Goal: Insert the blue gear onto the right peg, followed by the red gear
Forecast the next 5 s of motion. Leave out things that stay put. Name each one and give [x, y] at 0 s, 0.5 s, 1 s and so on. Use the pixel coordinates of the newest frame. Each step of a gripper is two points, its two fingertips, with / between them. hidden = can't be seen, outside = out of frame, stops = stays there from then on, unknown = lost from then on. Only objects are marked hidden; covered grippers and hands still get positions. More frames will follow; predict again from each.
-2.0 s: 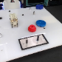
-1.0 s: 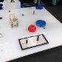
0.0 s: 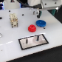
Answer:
blue gear: [41, 23] [41, 23] [41, 23] [43, 22] [44, 21] [46, 20] [44, 21] [43, 24] [42, 29] [40, 34] [40, 35]
robot gripper with green finger pads: [39, 18]/[53, 15] [37, 24]/[51, 22] [35, 25]/[49, 23] [37, 24]/[49, 22] [39, 24]/[50, 21] [40, 23]/[51, 20] [39, 24]/[50, 21] [37, 27]/[50, 24] [35, 32]/[48, 29] [34, 37]/[47, 34] [33, 38]/[46, 36]

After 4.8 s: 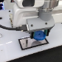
blue gear: [40, 36] [39, 35] [40, 34] [39, 34] [39, 35] [39, 35] [40, 34] [40, 35] [39, 38] [38, 39] [38, 40]
robot gripper with green finger pads: [33, 38]/[46, 36] [33, 38]/[46, 36] [33, 37]/[46, 35] [33, 37]/[46, 34] [32, 38]/[45, 35] [33, 38]/[46, 35] [33, 37]/[47, 35] [33, 38]/[47, 35] [32, 40]/[45, 38] [32, 42]/[45, 39] [30, 37]/[47, 34]

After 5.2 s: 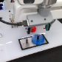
red gear: [32, 28] [32, 28] [32, 28] [32, 28] [33, 27] [36, 26] [39, 27] [42, 31] [42, 35] [42, 35] [41, 35]
robot gripper with green finger pads: [29, 34]/[47, 31] [26, 31]/[43, 28] [24, 31]/[40, 28] [26, 31]/[39, 29] [29, 30]/[38, 28] [31, 29]/[40, 27] [34, 30]/[44, 28] [37, 34]/[47, 32] [37, 38]/[47, 36] [37, 38]/[48, 36] [36, 38]/[46, 36]

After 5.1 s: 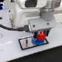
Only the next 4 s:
red gear: [41, 36] [41, 34] [40, 34] [40, 34] [40, 35] [40, 35] [40, 35] [39, 36] [39, 37]
robot gripper with green finger pads: [36, 38]/[46, 36] [36, 37]/[46, 35] [36, 37]/[46, 35] [35, 37]/[45, 35] [35, 38]/[45, 36] [35, 38]/[45, 36] [35, 38]/[45, 36] [34, 38]/[46, 36] [33, 39]/[46, 36]

